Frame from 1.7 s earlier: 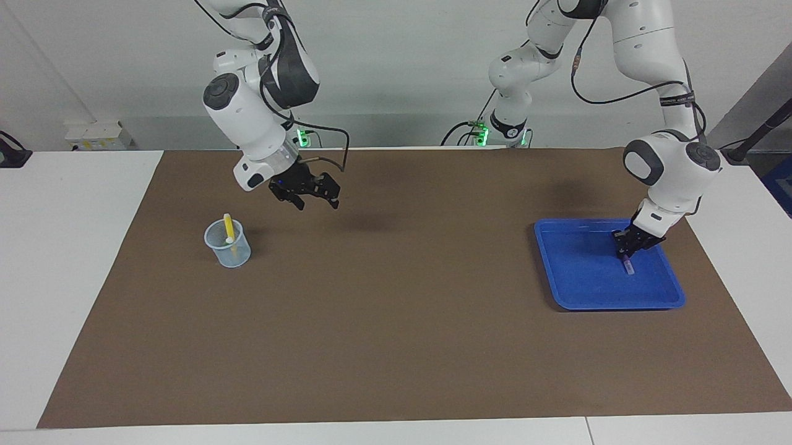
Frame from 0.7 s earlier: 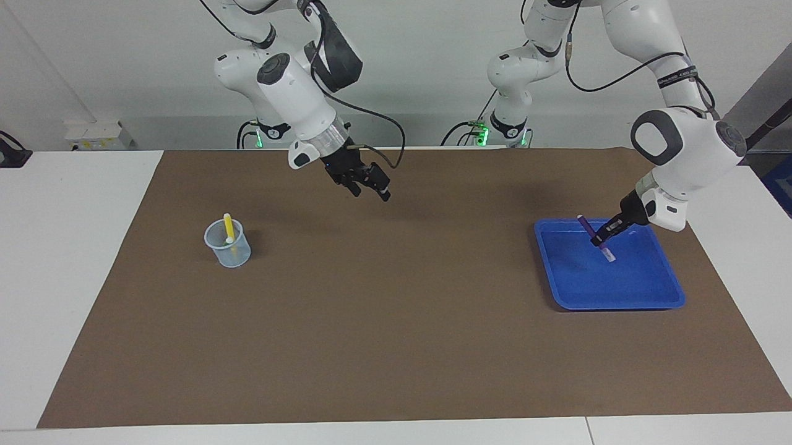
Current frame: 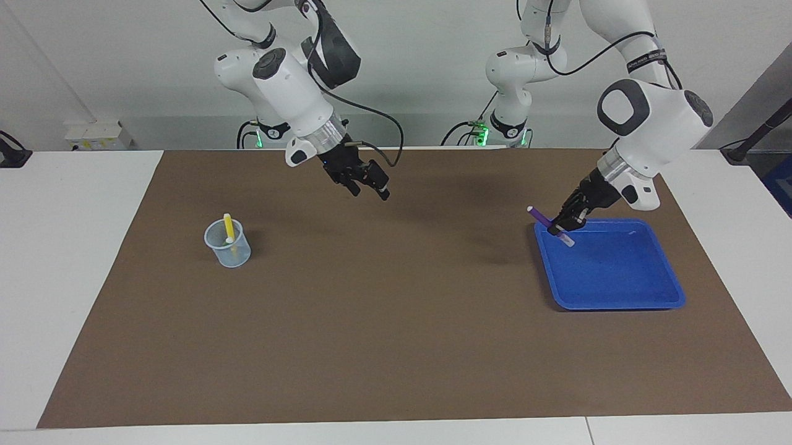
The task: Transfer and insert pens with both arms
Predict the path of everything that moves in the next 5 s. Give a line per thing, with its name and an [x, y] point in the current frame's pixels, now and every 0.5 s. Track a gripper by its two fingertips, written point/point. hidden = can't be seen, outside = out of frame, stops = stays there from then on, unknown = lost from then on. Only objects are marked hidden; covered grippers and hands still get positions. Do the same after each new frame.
purple pen: [551, 226] [519, 208] [489, 197] [471, 200] [466, 197] [462, 194] [462, 194] [465, 193] [467, 193] [465, 193] [435, 197]
robot's left gripper: [551, 232]/[552, 228] [522, 212]/[522, 208] [491, 203]/[489, 199] [475, 206]/[472, 202] [470, 203]/[467, 199] [465, 202]/[463, 197] [466, 200]/[463, 196] [471, 199]/[468, 195] [471, 199]/[468, 195] [476, 200]/[465, 185] [477, 198]/[470, 184]
robot's right gripper: [359, 194]/[386, 198] [369, 190]/[397, 192] [390, 181]/[418, 181] [413, 173]/[439, 172] [431, 187]/[458, 186] [440, 188]/[463, 187] [442, 192]/[459, 192] [449, 194]/[454, 194] [449, 194]/[454, 194] [449, 194]/[454, 194] [427, 202]/[433, 202]

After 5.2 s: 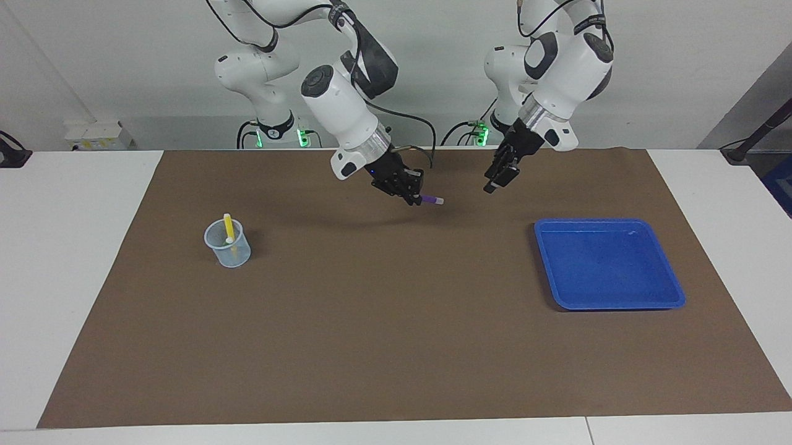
purple pen: [423, 199] [367, 190] [261, 200] [239, 220] [229, 238] [229, 247] stops
robot's left gripper: [487, 192]/[487, 179] [529, 178]/[540, 172] [563, 172]/[584, 169] [585, 168]/[617, 165] [586, 173]/[621, 170] [587, 174]/[625, 171] [591, 170]/[630, 167] stops
robot's right gripper: [414, 203]/[420, 203] [361, 196]/[368, 195] [268, 208]/[275, 205] [232, 217]/[239, 213] [233, 231]/[239, 228] [220, 237]/[247, 222] [214, 208]/[253, 192] [211, 181]/[254, 169] [206, 195]/[249, 183] [211, 194]/[254, 182] [214, 190]/[257, 178]

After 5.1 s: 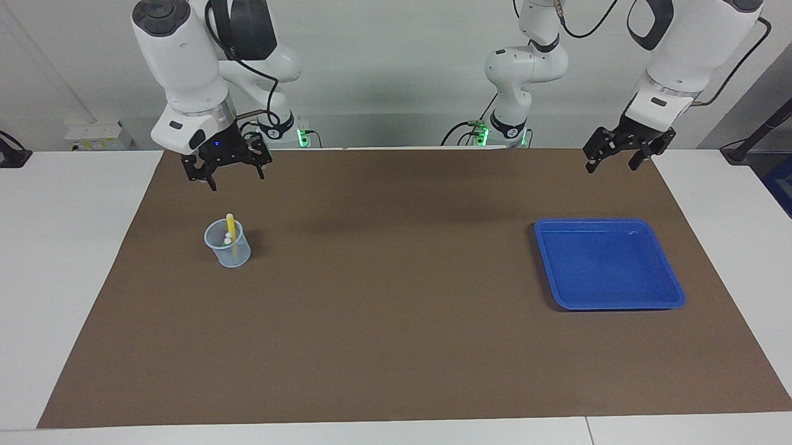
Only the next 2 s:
robot's right gripper: [216, 187]/[260, 177] [219, 183]/[263, 173] [219, 180]/[263, 171] [218, 180]/[262, 170] [203, 177]/[249, 168]

